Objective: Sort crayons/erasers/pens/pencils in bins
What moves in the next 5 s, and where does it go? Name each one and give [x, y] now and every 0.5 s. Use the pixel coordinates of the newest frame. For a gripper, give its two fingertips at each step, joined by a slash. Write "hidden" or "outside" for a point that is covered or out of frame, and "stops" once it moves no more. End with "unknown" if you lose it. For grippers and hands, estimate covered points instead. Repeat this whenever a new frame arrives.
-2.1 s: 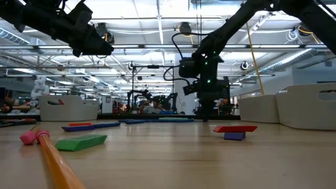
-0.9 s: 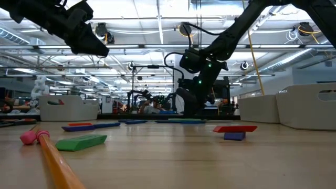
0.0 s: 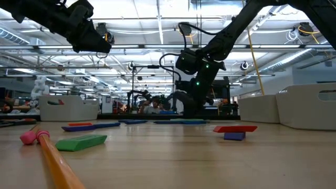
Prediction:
green-handled scissors: [190, 120] [197, 107] [173, 54] [174, 37] [174, 25] [175, 28] [137, 34] [99, 46] [93, 71] [88, 83] [71, 102]
robot's left gripper: [111, 51]/[112, 47] [110, 52]/[113, 47] [131, 44]/[133, 39] [152, 23]/[158, 17] [163, 18]/[172, 10] [166, 14]/[167, 14] [137, 23]/[138, 23] [103, 36]/[104, 35] [100, 65]/[101, 66] [89, 73]/[91, 73] [76, 85]/[83, 85]
robot's right gripper: [191, 126]/[193, 125] [182, 103]/[182, 103] [164, 40]/[164, 40] [167, 7]/[168, 7] outside [164, 0]/[166, 0] [164, 18]/[173, 21] [164, 25]/[171, 27] [169, 34]/[174, 35] [173, 40]/[178, 42] [172, 36]/[177, 39]

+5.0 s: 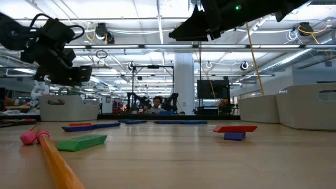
black-handled scissors: [15, 123] [15, 123] [15, 123] [15, 123] [15, 123] [17, 124] [27, 123] [52, 121] [83, 89] [84, 71] [80, 84]
robot's left gripper: [76, 85]/[83, 85] [83, 60]/[92, 58] [85, 71]/[92, 67] [29, 98]/[40, 105] [29, 117]/[42, 123] [38, 124]/[43, 125] [51, 123]/[54, 123] [86, 117]/[87, 117] [116, 78]/[116, 78] [92, 70]/[92, 70] [86, 94]/[87, 94]
robot's right gripper: [172, 36]/[177, 39] [174, 42]/[178, 44] [174, 42]/[179, 44] [174, 42]/[179, 44] [175, 45]/[180, 47] [177, 51]/[181, 52] [176, 52]/[181, 53] [176, 52]/[180, 52] [173, 47]/[179, 48] [173, 44]/[178, 45] [177, 41]/[179, 41]

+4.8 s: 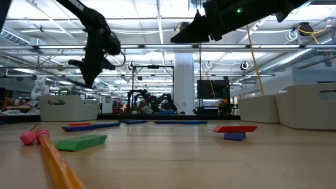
robot's left gripper: [88, 87]/[89, 88] [81, 99]/[83, 99] [76, 73]/[84, 74] [29, 85]/[37, 88] [8, 110]/[16, 113] [6, 114]/[14, 116] [8, 113]/[13, 115] [23, 110]/[28, 112] [26, 109]/[26, 109] [2, 103]/[3, 103] outside
robot's right gripper: [174, 41]/[178, 42] [179, 37]/[180, 39] [184, 49]/[184, 47] [204, 71]/[200, 67] [207, 75]/[202, 70] [201, 66]/[199, 65] [200, 65]/[198, 64] [196, 62]/[195, 61] [196, 60]/[194, 57] [194, 54]/[192, 53] [194, 52]/[192, 52]

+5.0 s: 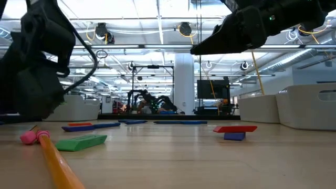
robot's left gripper: outside outside [17, 109]/[18, 110] outside outside outside outside outside outside outside outside
robot's right gripper: [194, 52]/[192, 52] [201, 61]/[197, 59] [203, 64]/[199, 61] [210, 75]/[204, 70] [215, 83]/[208, 77] [210, 76]/[205, 72] [237, 49]/[231, 48] [239, 34]/[232, 38] [239, 14]/[231, 21] [242, 11]/[232, 19] [243, 33]/[232, 36]

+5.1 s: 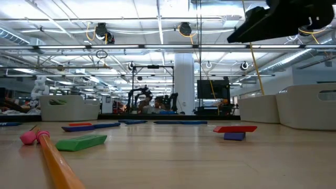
red eraser: [80, 124] [80, 124] [80, 124] [80, 124] [80, 123] [81, 113] [81, 106] hidden hidden hidden hidden
robot's left gripper: outside [59, 67]/[66, 61] [89, 115]/[97, 117] [78, 124]/[83, 126] [72, 126]/[75, 127] [80, 123]/[82, 124] [52, 88]/[53, 86] outside outside outside outside
robot's right gripper: [239, 40]/[229, 40] [232, 59]/[215, 56] [246, 48]/[220, 51] [245, 45]/[221, 52] [245, 45]/[220, 52] [245, 46]/[220, 52] [243, 48]/[218, 52] [231, 51]/[213, 55] [230, 52]/[212, 55] [222, 54]/[208, 57] [226, 61]/[211, 63]

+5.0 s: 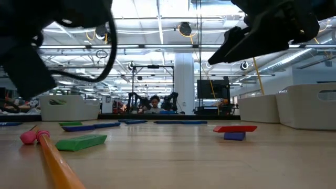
robot's right gripper: [226, 61]/[211, 63] [231, 70]/[216, 71] [232, 70]/[215, 70] [235, 69]/[216, 70] [234, 68]/[215, 69] [237, 70]/[218, 71] [239, 72]/[219, 72] [240, 74]/[220, 74] [239, 73]/[219, 73] [239, 73]/[219, 74] [235, 74]/[217, 74]

